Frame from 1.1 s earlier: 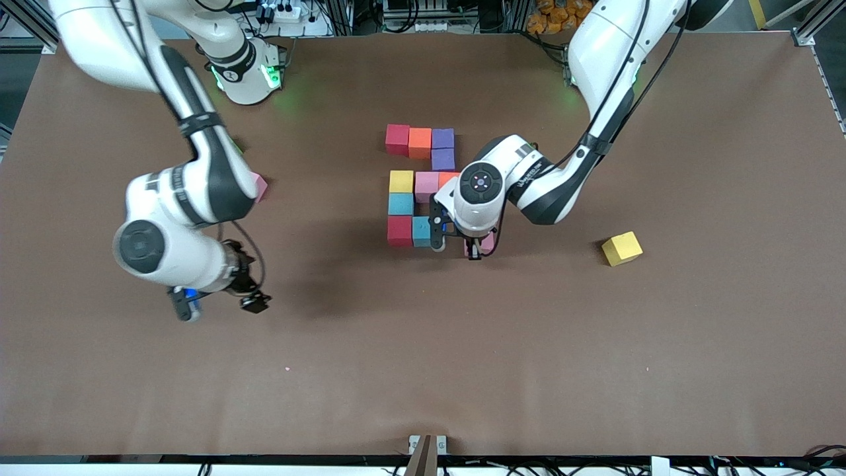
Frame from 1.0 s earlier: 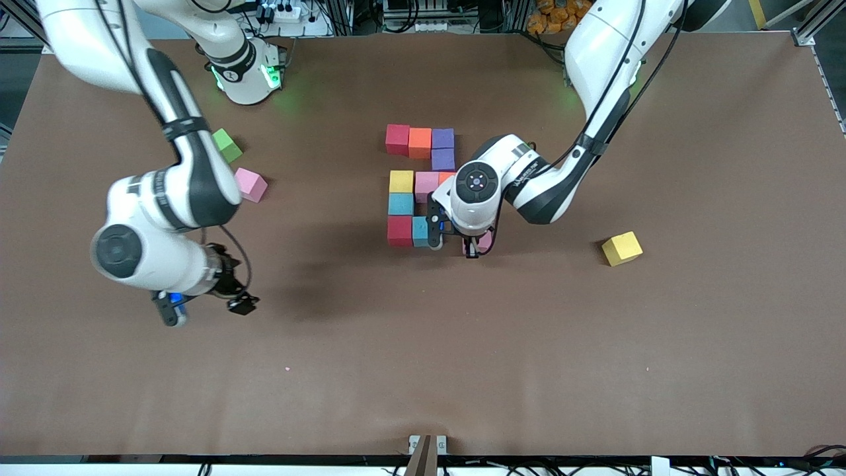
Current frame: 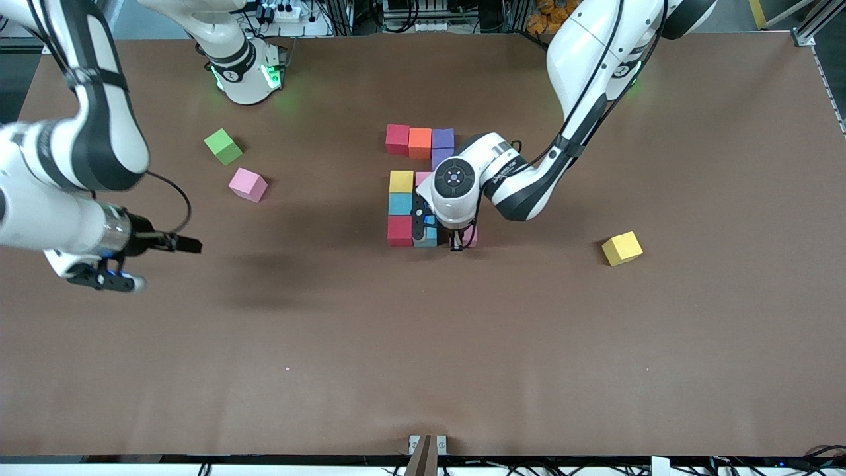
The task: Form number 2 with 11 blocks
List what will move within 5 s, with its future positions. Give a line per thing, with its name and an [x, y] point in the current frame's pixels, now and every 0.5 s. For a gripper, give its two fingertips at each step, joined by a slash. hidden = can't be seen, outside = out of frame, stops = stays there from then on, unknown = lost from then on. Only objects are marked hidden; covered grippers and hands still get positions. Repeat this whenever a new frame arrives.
robot's left gripper: [456, 222]/[456, 241] [450, 222]/[451, 241] [443, 221]/[444, 240] [444, 220]/[444, 242] [445, 212]/[446, 245] [457, 201]/[459, 236] [525, 224]/[542, 264] [561, 236]/[602, 265] [636, 224]/[692, 231] [685, 176]/[747, 173] [709, 159]/[767, 151]
robot's right gripper: [162, 243]/[200, 249] [138, 220]/[179, 220] [98, 219]/[145, 216] [76, 192]/[126, 189] [60, 175]/[114, 172] stops

